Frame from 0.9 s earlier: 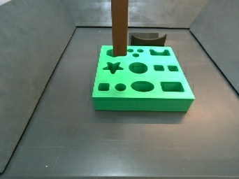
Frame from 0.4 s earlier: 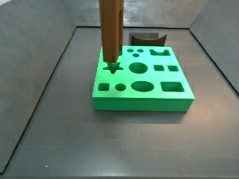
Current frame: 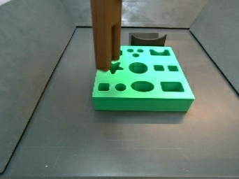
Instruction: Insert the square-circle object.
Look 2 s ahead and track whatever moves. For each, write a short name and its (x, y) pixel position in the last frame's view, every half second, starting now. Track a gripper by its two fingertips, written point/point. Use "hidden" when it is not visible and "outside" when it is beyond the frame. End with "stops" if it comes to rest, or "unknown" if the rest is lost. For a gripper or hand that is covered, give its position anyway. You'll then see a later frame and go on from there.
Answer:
brown two-pronged square-circle peg: (106, 22) (102, 34) (103, 41) (113, 52) (114, 60)
robot gripper: outside (118, 21)/(106, 17) (117, 31)/(111, 27) (125, 45)/(124, 39) (125, 55)/(125, 49)

